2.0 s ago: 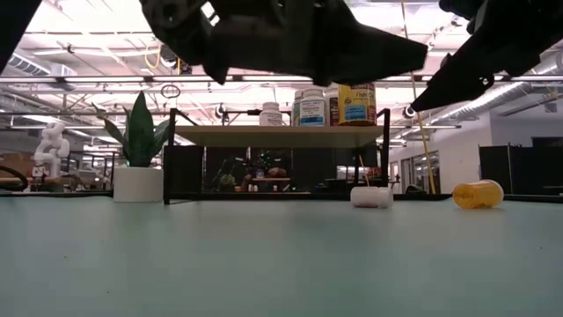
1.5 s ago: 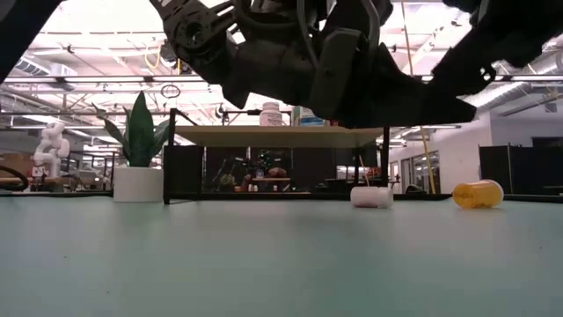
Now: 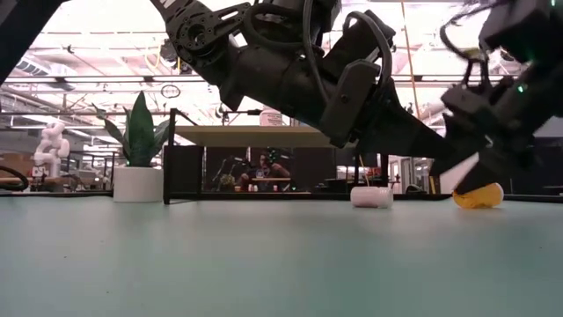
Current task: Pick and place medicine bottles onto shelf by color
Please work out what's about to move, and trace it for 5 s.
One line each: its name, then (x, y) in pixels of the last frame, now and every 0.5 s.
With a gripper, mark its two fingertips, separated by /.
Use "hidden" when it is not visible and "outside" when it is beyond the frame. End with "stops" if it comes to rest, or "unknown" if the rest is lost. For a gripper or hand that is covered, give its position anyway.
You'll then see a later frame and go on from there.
amber pill bottle: (478, 195) (477, 195) (476, 195) (475, 195) (475, 195) (471, 195) (464, 195) (458, 195) stops
robot's right gripper: (431, 175)/(455, 191) (427, 180)/(455, 190) (457, 182)/(492, 182) (478, 188)/(517, 187) (482, 196)/(523, 195) (483, 207)/(523, 206) (472, 203)/(508, 203) (470, 201)/(505, 200) (464, 195)/(497, 196) (447, 175)/(478, 177) (446, 196)/(477, 196)

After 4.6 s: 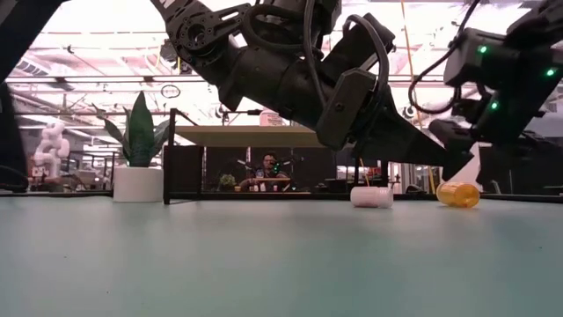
amber pill bottle: (457, 195) (460, 195) (453, 188) (442, 170) (429, 107) (431, 97) (429, 85) (430, 75) (432, 65) (433, 48) (434, 35)
robot's left gripper: (434, 153)/(447, 160) (434, 153)/(447, 160) (433, 154)/(446, 162) (429, 163)/(440, 172) (421, 105)/(432, 99) (382, 113)/(393, 110) (389, 89)/(393, 81) (391, 84)/(400, 73) (405, 54)/(416, 39) (418, 28)/(428, 13) (425, 6)/outside
robot's right gripper: (446, 178)/(478, 180) (452, 200)/(481, 199) (453, 201)/(468, 201) (439, 180)/(451, 183) (434, 117)/(430, 126) (437, 101)/(429, 114) (439, 102)/(428, 113) (436, 93)/(424, 105) (442, 82)/(425, 95) (445, 49)/(423, 67) (441, 52)/(420, 68)

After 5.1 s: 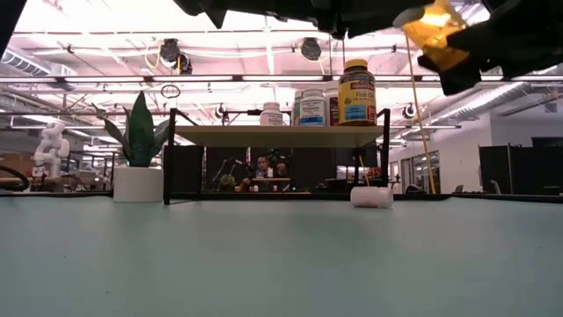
amber pill bottle: (435, 33) (435, 30) (425, 43) (413, 59) (406, 72) (398, 66) (312, 63) (267, 69) (267, 87) (266, 105) (270, 116)
robot's left gripper: (423, 10)/outside (422, 15)/(431, 3) (411, 31)/(423, 22) (398, 51)/(411, 43) (393, 61)/(406, 54) (387, 56)/(400, 48) (310, 53)/(317, 50) (264, 62)/(271, 58) (259, 101)/(268, 99) (260, 105)/(269, 103) (264, 113)/(274, 111)
robot's right gripper: (443, 43)/(420, 61) (444, 40)/(420, 60) (435, 56)/(410, 81) (423, 99)/(411, 114) (429, 123)/(418, 135) (435, 122)/(420, 137) (425, 137)/(420, 154) (406, 106)/(404, 132) (403, 102)/(402, 129) stops

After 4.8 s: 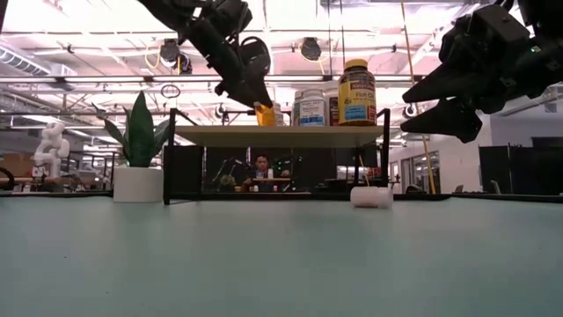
amber pill bottle: (266, 115) (276, 117) (281, 117) stops
robot's left gripper: (262, 108)/(272, 105) (266, 114)/(277, 111) (265, 113)/(279, 108) (270, 71)/(281, 64) (301, 32)/(307, 23) (307, 25)/(310, 14) (307, 35)/(310, 26) (311, 58)/(315, 51) (329, 35)/(332, 31) (327, 47)/(329, 42) (323, 61)/(325, 56)
robot's right gripper: (402, 100)/(402, 129) (403, 102)/(403, 130) (404, 104)/(404, 132) (406, 111)/(406, 136) (409, 111)/(407, 138) (402, 93)/(399, 120) (405, 39)/(394, 77) (382, 61)/(374, 96) (408, 38)/(394, 76) (508, 115)/(475, 133) (518, 86)/(480, 108)

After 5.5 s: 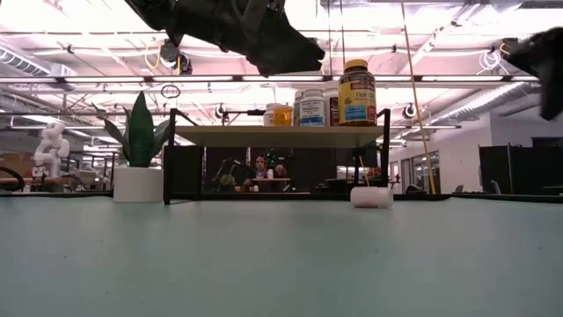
robot's left gripper: (321, 67)/(324, 57) (322, 65)/(325, 55) (323, 62)/(325, 55) (329, 46)/(331, 32) (330, 35)/(333, 23) (327, 39)/(332, 29) (327, 39)/(332, 29) (327, 40)/(330, 31) (329, 36)/(327, 24) (332, 36)/(327, 22) (380, 44)/(377, 39)
robot's right gripper: outside/(550, 115) outside outside outside outside outside outside outside outside outside (527, 210)/(498, 201)

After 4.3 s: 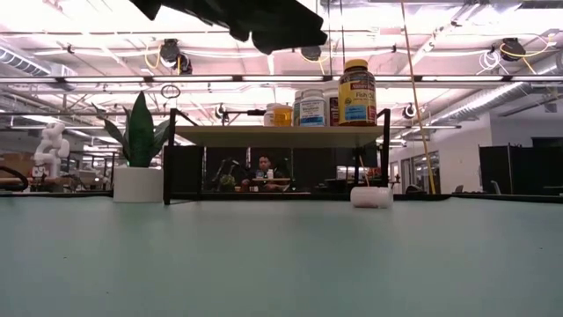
white bottle with dark label: hidden hidden (405, 152) (355, 131) (351, 128) (352, 128) (354, 126) (350, 111) (319, 66) (306, 60) (298, 64)
robot's left gripper: (325, 40)/(321, 27) (363, 46)/(359, 36) (381, 66)/(381, 59) (366, 109)/(367, 100) (367, 107)/(367, 102) (365, 110)/(368, 105) (366, 107)/(369, 101) (366, 101)/(369, 94) (334, 58)/(338, 49) (285, 40)/(288, 31) (302, 36)/(305, 28)
robot's right gripper: outside outside (398, 179)/(390, 174) (341, 147)/(337, 146) (339, 145)/(336, 144) (337, 143)/(337, 146) (344, 139)/(344, 143) (349, 137)/(345, 139) (361, 156)/(361, 154) (363, 164)/(367, 164) (352, 152)/(357, 154)

